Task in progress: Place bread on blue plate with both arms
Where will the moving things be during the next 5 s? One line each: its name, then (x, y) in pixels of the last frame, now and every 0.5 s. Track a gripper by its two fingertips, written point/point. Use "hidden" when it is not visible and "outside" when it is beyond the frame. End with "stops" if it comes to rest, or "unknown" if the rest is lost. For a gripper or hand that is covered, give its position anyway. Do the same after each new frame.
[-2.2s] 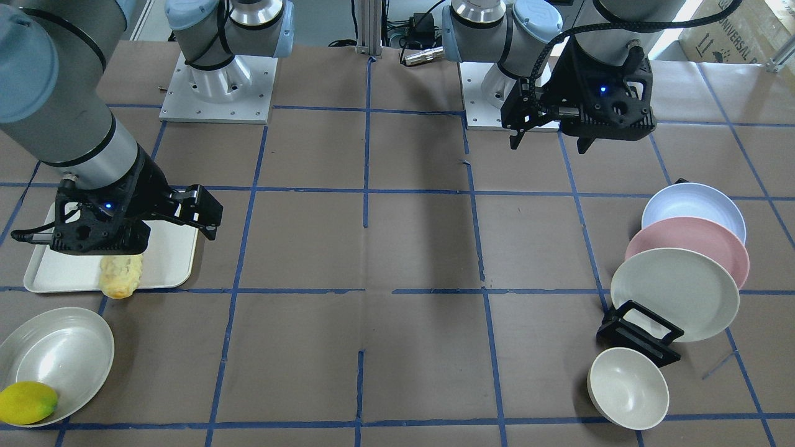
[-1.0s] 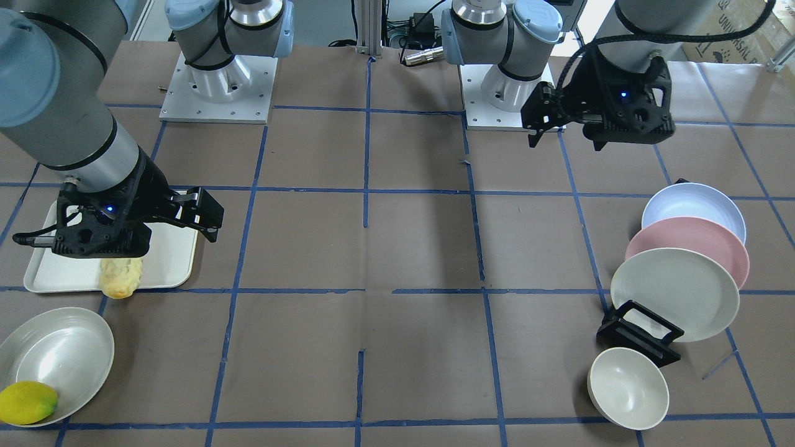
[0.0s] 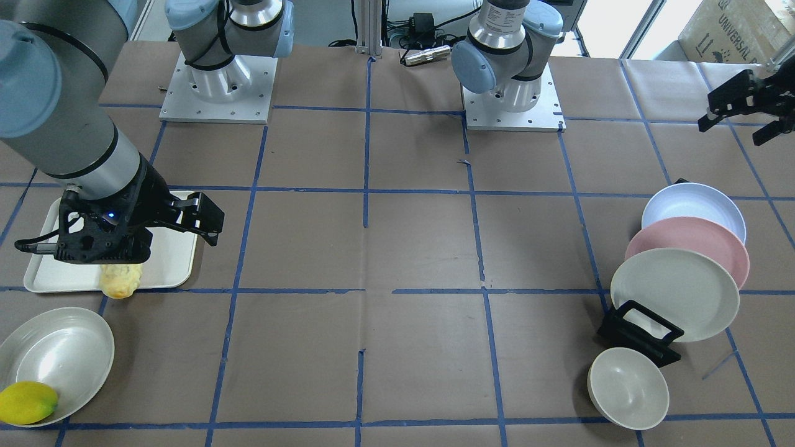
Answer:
yellow bread loaf: (123, 262) (123, 262) (123, 262) (123, 262) (123, 262) (123, 262) (123, 262) (100, 248) (76, 232) (67, 217) (148, 207)
blue plate: (693, 225) (693, 225) (693, 225) (693, 225) (693, 224) (694, 223) (694, 222) (695, 194) (696, 163) (686, 137) (615, 138)
robot's left gripper: (753, 141)/(702, 128) outside/(759, 140) (792, 212)/(760, 197) (757, 241)/(732, 228) (743, 243)/(720, 231) (730, 238)/(721, 234) (735, 236)/(733, 235) (747, 227)/(745, 226) (757, 193)/(755, 192) (736, 145)/(734, 144) (664, 147)/(662, 147)
robot's right gripper: (213, 240)/(153, 241) (212, 241)/(152, 242) (212, 242)/(152, 243) (206, 245)/(146, 247) (124, 246)/(67, 256) (117, 259)/(67, 268) (135, 269)/(88, 276) (132, 271)/(106, 274) (91, 264)/(85, 265) (59, 232)/(53, 233) (148, 224)/(142, 224)

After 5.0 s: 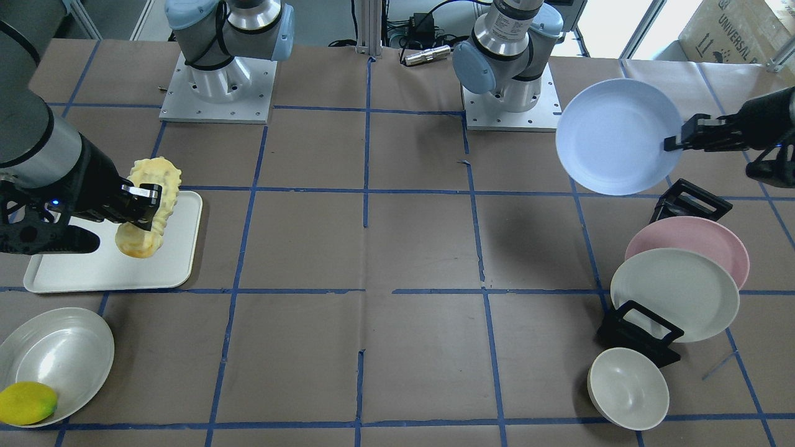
yellow bread loaf: (148, 207) (158, 206) (168, 205) (219, 233) (282, 268) (333, 299) (328, 308) (324, 314) stops
blue plate: (620, 137) (519, 179) (419, 222) (384, 251) (367, 276) (355, 296) stops
robot's left gripper: (668, 147)/(666, 146) (564, 178)/(561, 178) (462, 222)/(459, 222) (415, 272)/(412, 272) (414, 286)/(401, 286) (487, 260)/(441, 259) (547, 195)/(492, 191) (557, 171)/(498, 164) (559, 172)/(499, 166) (561, 179)/(501, 174) (563, 182)/(502, 176)
robot's right gripper: (146, 224)/(140, 224) (165, 219)/(159, 219) (171, 221)/(165, 221) (195, 235)/(190, 235) (282, 279)/(277, 279) (332, 308)/(327, 309) (356, 313)/(331, 316) (366, 310)/(317, 316) (333, 326)/(281, 343) (278, 330)/(220, 352) (210, 280)/(148, 295)

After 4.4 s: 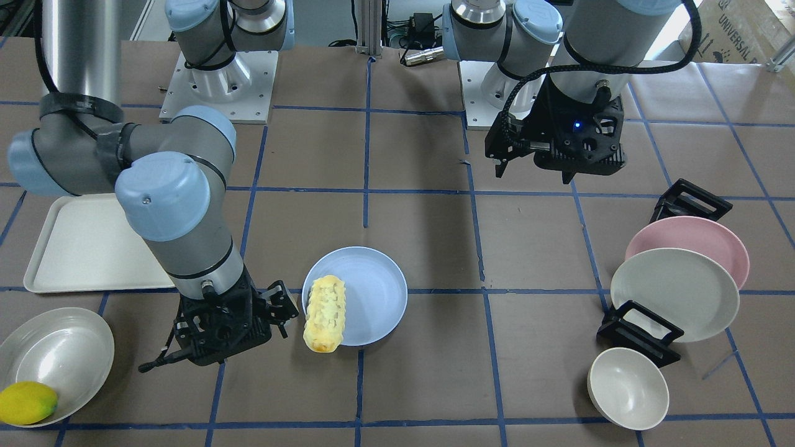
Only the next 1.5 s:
robot's right gripper: (283, 332)/(226, 355) (221, 289)/(159, 305) (178, 254)/(116, 264) (177, 250)/(116, 260)

